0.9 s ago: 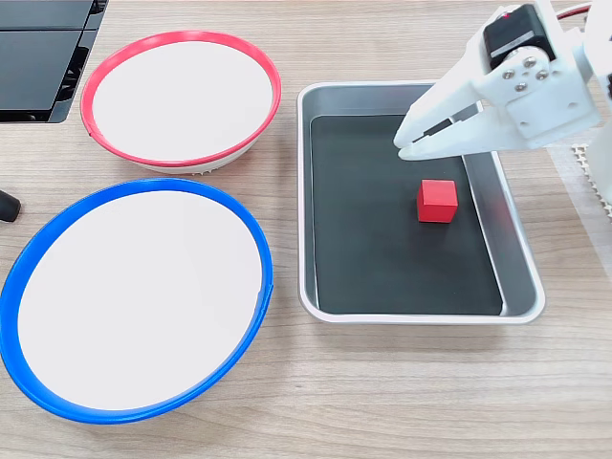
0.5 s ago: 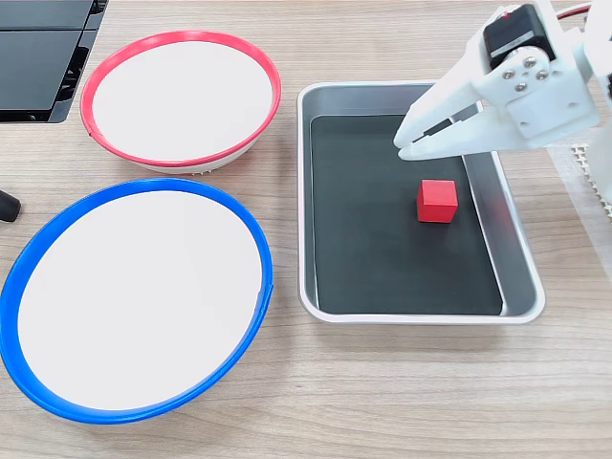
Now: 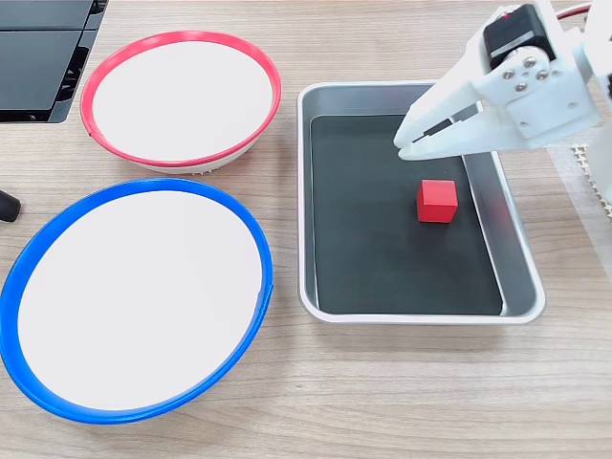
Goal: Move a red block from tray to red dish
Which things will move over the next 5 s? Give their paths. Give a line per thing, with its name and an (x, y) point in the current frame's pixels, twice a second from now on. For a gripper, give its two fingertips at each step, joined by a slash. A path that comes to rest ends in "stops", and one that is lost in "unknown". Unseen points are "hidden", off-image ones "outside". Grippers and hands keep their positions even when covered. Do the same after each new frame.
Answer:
red block: (437, 201) (437, 201) (437, 201) (437, 201) (432, 191) (417, 135) (301, 54) (186, 34) (170, 104) (165, 122) (165, 122)
white robot gripper: (397, 144)/(402, 155) (401, 144)/(405, 154) (433, 108)/(436, 97) (459, 193)/(438, 134) (436, 206)/(426, 165) (402, 150)/(412, 125) (276, 59)/(300, 46) (166, 6)/(195, 0) outside outside (376, 135)/(379, 148)

